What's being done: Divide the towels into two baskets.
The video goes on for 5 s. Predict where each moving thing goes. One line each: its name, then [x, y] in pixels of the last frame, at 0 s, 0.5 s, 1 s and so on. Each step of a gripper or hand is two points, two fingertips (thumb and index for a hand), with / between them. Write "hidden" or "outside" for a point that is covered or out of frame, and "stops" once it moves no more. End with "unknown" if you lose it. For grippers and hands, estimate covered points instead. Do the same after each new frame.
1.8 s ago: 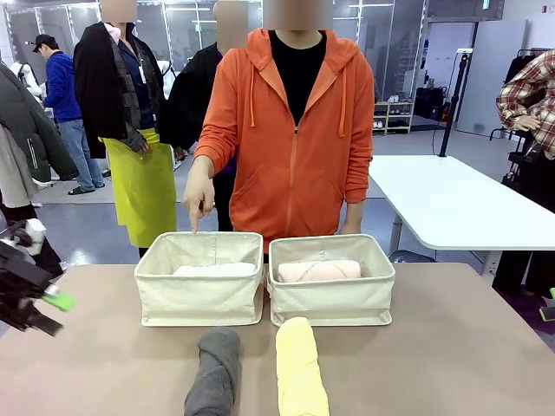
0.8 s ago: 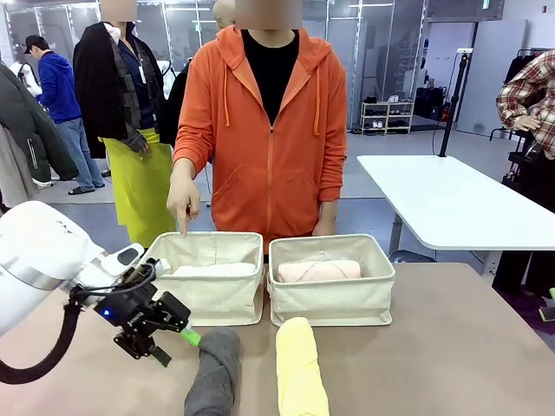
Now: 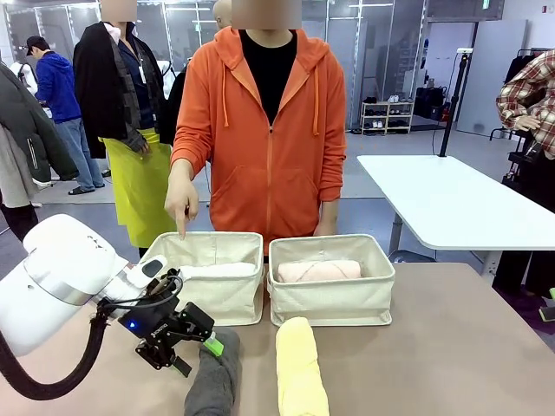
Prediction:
dark gray rolled towel: [214, 376] [214, 376] [214, 376] [210, 354] [206, 332] [201, 310] [201, 316] [181, 296] [176, 254] [191, 232] [199, 231]
robot's left gripper: [221, 353]/[190, 373] [228, 359]/[196, 380] [235, 373]/[203, 391] [233, 378]/[215, 388] [233, 358]/[217, 367] [214, 306]/[201, 314] [213, 311]/[199, 319] [196, 301]/[183, 300] [177, 258]/[170, 249] [190, 237]/[191, 226] [203, 248]/[205, 238]

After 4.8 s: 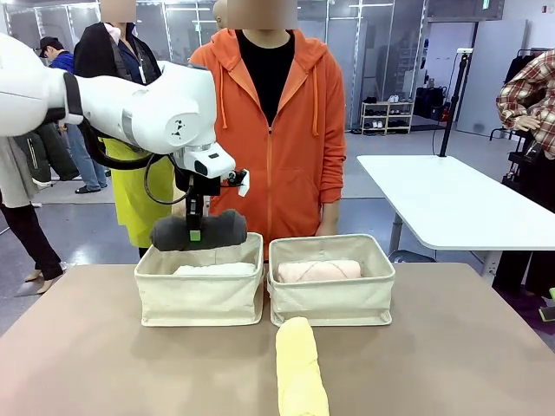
hand on the left: [193, 217]/[183, 235] [199, 224]/[191, 240] [206, 232]/[199, 244] [214, 237]/[208, 248] [231, 236]/[224, 248] [242, 236]/[236, 249] [245, 237]/[238, 249] [239, 237]/[232, 249] [233, 236]/[226, 248] [234, 236]/[227, 248] [228, 217]/[224, 227]
hand on the right: [317, 240]/[322, 251] [318, 240]/[323, 252] [319, 241]/[324, 252] [322, 241]/[327, 252] [333, 240]/[338, 252] [341, 240]/[346, 251] [342, 240]/[347, 251] [336, 240]/[342, 251] [330, 240]/[335, 251] [331, 240]/[337, 251] [345, 239]/[351, 251]
robot's left gripper: [196, 238]/[198, 228] [208, 264]/[211, 256] [204, 276]/[212, 257] [204, 271]/[212, 252] [204, 272]/[213, 253] [204, 272]/[213, 253] [204, 271]/[212, 252] [148, 256]/[159, 244] [18, 295]/[35, 294] outside outside

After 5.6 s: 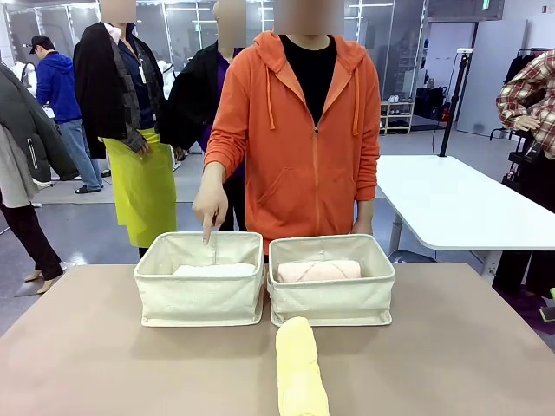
yellow rolled towel: [300, 373] [300, 373] [300, 373] [300, 373] [300, 373] [300, 373] [297, 374] [296, 374] [297, 352] [298, 317] [295, 307]
hand on the left: [218, 225]/[206, 244] [216, 222]/[205, 241] [213, 221]/[204, 241] [206, 224]/[197, 246] stops
hand on the right: [352, 238]/[357, 250] [352, 239]/[357, 250] [343, 241]/[348, 252] [325, 241]/[330, 252] [318, 241]/[323, 252] [318, 241]/[324, 252] [319, 241]/[324, 252] [319, 241]/[324, 252] [319, 241]/[324, 252] outside outside
robot's right gripper: [542, 315]/[551, 296] [530, 314]/[537, 296] [423, 329]/[412, 310] [364, 335]/[339, 319] [335, 354]/[304, 341] [317, 367]/[283, 359] [303, 377]/[271, 371] [292, 379]/[276, 377] [293, 364]/[277, 366] [292, 305]/[276, 309] [293, 305]/[278, 309]

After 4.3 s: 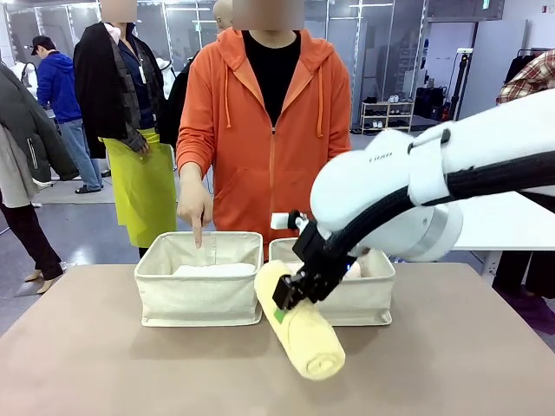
yellow rolled towel: [299, 321] [296, 311] [293, 300] [267, 269] [231, 235] [219, 243] [207, 251] [205, 261] stops
hand on the left: [206, 224]/[199, 247] [206, 224]/[198, 247] [205, 224]/[198, 247] [202, 223]/[193, 244] [199, 222]/[188, 241] [200, 230]/[192, 244] [201, 237]/[195, 248] [206, 237]/[199, 248] stops
robot's right gripper: [292, 321]/[276, 324] [293, 304]/[278, 307] [293, 305]/[277, 309] [272, 256]/[263, 267] [222, 235]/[219, 246] [207, 243]/[207, 254] [204, 241]/[204, 262] [202, 236]/[202, 260] stops

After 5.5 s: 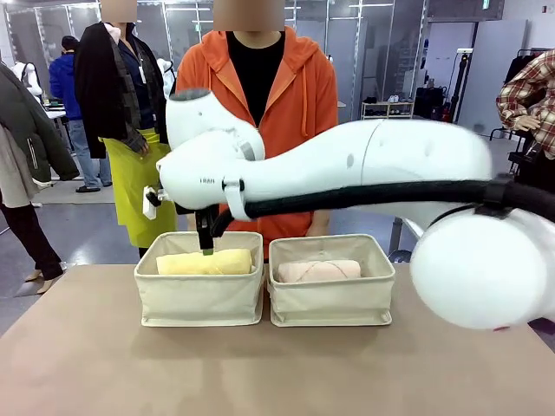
robot's right gripper: [206, 226]/[206, 253] [232, 216]/[223, 237] [268, 225]/[250, 225] [349, 238]/[331, 217] [393, 267]/[375, 241] [393, 267]/[375, 241] [393, 267]/[375, 241] [452, 275]/[439, 241] [549, 256]/[548, 214] outside outside

